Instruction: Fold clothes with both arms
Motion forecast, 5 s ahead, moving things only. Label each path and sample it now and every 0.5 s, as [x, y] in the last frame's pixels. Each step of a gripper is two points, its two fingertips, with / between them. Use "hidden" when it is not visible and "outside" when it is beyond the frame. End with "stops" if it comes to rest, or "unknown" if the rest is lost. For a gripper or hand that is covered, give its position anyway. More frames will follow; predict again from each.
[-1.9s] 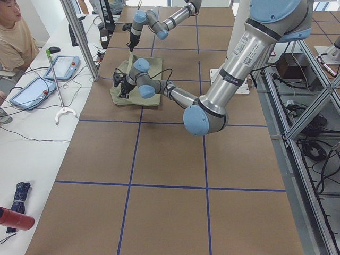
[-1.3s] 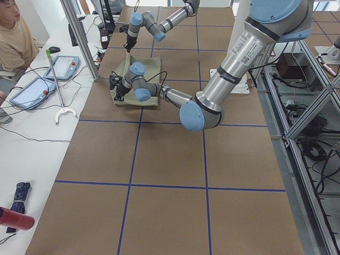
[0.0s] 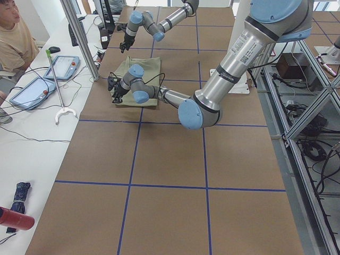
olive green shirt: [137, 81] [137, 81] [137, 81] [137, 81] [137, 81] [137, 81] [137, 81] [146, 78] [161, 72] [167, 70] [169, 70]
robot's left gripper: [114, 103]/[113, 98] [113, 100]/[113, 95] [116, 101]/[116, 95] [116, 101]/[117, 95] [116, 102]/[117, 96] [116, 102]/[117, 96] [116, 102]/[117, 96] [118, 99]/[118, 93] [130, 90]/[131, 84] [142, 83]/[141, 76] [157, 89]/[155, 82]
robot's right gripper: [123, 53]/[128, 51] [138, 52]/[143, 50] [154, 52]/[159, 51] [158, 56]/[163, 56] [156, 58]/[162, 57] [155, 59]/[160, 58] [156, 59]/[157, 59] [165, 54]/[166, 54] [190, 51]/[191, 50] [202, 52]/[204, 50] [190, 45]/[197, 41]

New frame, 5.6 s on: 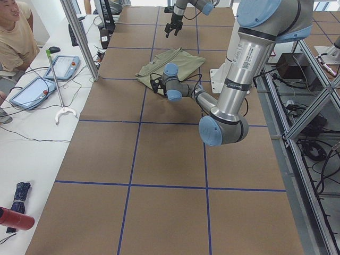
olive green shirt: [171, 70] [171, 70] [169, 71] [164, 75] [158, 79] [151, 82] stops
robot's left gripper: [165, 97]/[162, 89] [167, 98]/[164, 91] [164, 96]/[164, 95] [146, 99]/[146, 99] [119, 95]/[119, 95] [112, 90]/[112, 89] [126, 90]/[126, 83] [129, 94]/[129, 87] [129, 99]/[129, 92] stops
robot's right gripper: [167, 38]/[175, 36] [164, 39]/[172, 37] [164, 39]/[172, 37] [164, 39]/[172, 37] [165, 42]/[173, 39] [166, 46]/[173, 43] [170, 53]/[174, 49] [177, 61]/[174, 55] [182, 70]/[177, 63] [184, 73]/[179, 66] [181, 70]/[181, 70]

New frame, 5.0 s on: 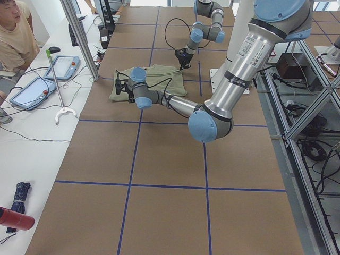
robot's left gripper: [130, 101]/[129, 94] [130, 100]/[130, 92] [130, 98]/[130, 90] [131, 93]/[130, 86] stops
robot's right gripper: [181, 70]/[181, 70] [181, 68]/[181, 68] [182, 65]/[182, 65] [184, 65]/[184, 64] [181, 64]/[180, 59] [176, 64]/[179, 61] [173, 66]/[178, 63] [173, 68]/[179, 64] [174, 68]/[179, 65] [175, 69]/[179, 66] [177, 68]/[177, 68]

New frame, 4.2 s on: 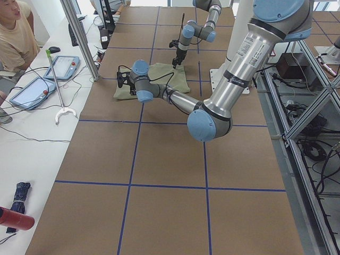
robot's left gripper: [131, 93]/[130, 85] [131, 93]/[130, 85] [132, 94]/[131, 86] [137, 89]/[136, 81] [156, 82]/[154, 74] [171, 80]/[168, 72] [182, 80]/[179, 73] [188, 88]/[183, 80] [192, 93]/[188, 86] [196, 94]/[192, 88] [196, 94]/[192, 88]
robot's right gripper: [174, 69]/[179, 65] [176, 68]/[177, 68] [177, 68]/[177, 68] [178, 66]/[179, 66] [183, 65]/[183, 65] [185, 64]/[186, 64] stops

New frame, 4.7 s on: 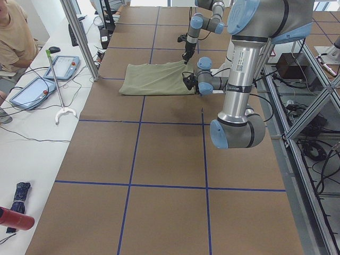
olive green shirt: [157, 80] [157, 80] [157, 79] [157, 79] [159, 77] [162, 75] [159, 76] [155, 77] [152, 78] stops
robot's left gripper: [196, 94]/[192, 88] [196, 94]/[192, 88] [195, 94]/[192, 90] [193, 90]/[193, 90] [195, 80]/[195, 79] [192, 67]/[192, 66] [169, 65]/[169, 65] [154, 72]/[154, 71] [144, 77]/[144, 77] [126, 86]/[126, 82] [124, 90]/[124, 83]
robot's right gripper: [186, 65]/[186, 64] [186, 65]/[186, 64] [186, 64]/[186, 64] [186, 64]/[186, 64] [189, 63]/[190, 62] [189, 53]/[189, 53] [171, 50]/[172, 50] [156, 55]/[156, 55] [146, 60]/[147, 60] [131, 56]/[136, 54] [128, 49]/[134, 45]

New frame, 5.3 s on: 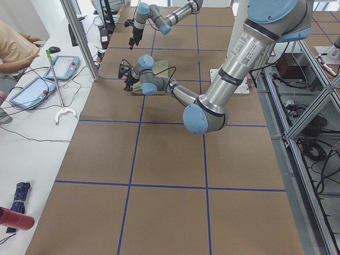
robot's left gripper: [125, 90]/[126, 83] [124, 93]/[126, 86] [125, 95]/[127, 87] [126, 94]/[127, 86] [126, 94]/[128, 86] [126, 100]/[128, 92] [130, 112]/[134, 104] [132, 125]/[138, 116] [136, 144]/[144, 130] [143, 153]/[150, 137] [143, 157]/[150, 141]
robot's right gripper: [131, 50]/[137, 46] [144, 63]/[146, 62] [150, 70]/[150, 70] [139, 67]/[139, 67] [126, 54]/[126, 54] [129, 42]/[129, 42] [140, 25]/[141, 24] [152, 14]/[153, 10] [168, 11]/[169, 6] stops

